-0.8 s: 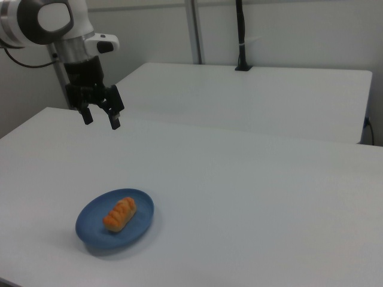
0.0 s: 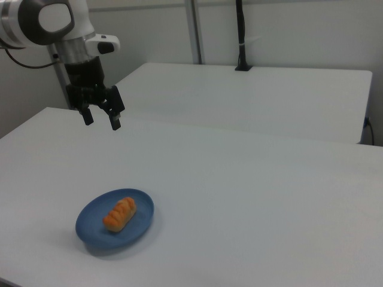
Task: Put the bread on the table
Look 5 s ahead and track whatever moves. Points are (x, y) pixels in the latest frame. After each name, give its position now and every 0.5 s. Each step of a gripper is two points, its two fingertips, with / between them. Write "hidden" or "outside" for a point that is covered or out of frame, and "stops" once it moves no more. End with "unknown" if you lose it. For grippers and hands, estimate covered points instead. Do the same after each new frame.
golden bread roll: (120, 215) (120, 215) (120, 215) (120, 215) (120, 215) (118, 211) (116, 205) (110, 194) (98, 174) (85, 167) (66, 187)
gripper: (117, 128)/(92, 124) (112, 145)/(87, 141) (125, 177)/(101, 171) (131, 199)/(107, 193) (132, 213)/(109, 207) (129, 217)/(115, 213) (125, 214)/(117, 212) (117, 188)/(109, 186) (112, 161)/(104, 160) (84, 163)/(77, 162) (56, 185)/(50, 184)

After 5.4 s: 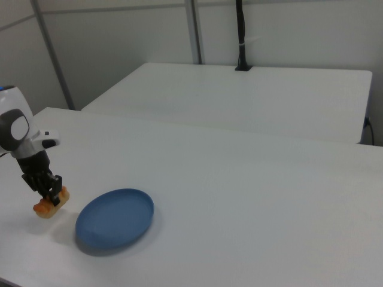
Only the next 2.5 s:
golden bread roll: (51, 202) (49, 214) stops
gripper: (56, 203)/(50, 202) (54, 214)/(46, 212) (62, 211)/(41, 207) (77, 174)/(55, 171) (108, 134)/(84, 133) (114, 126)/(89, 123)

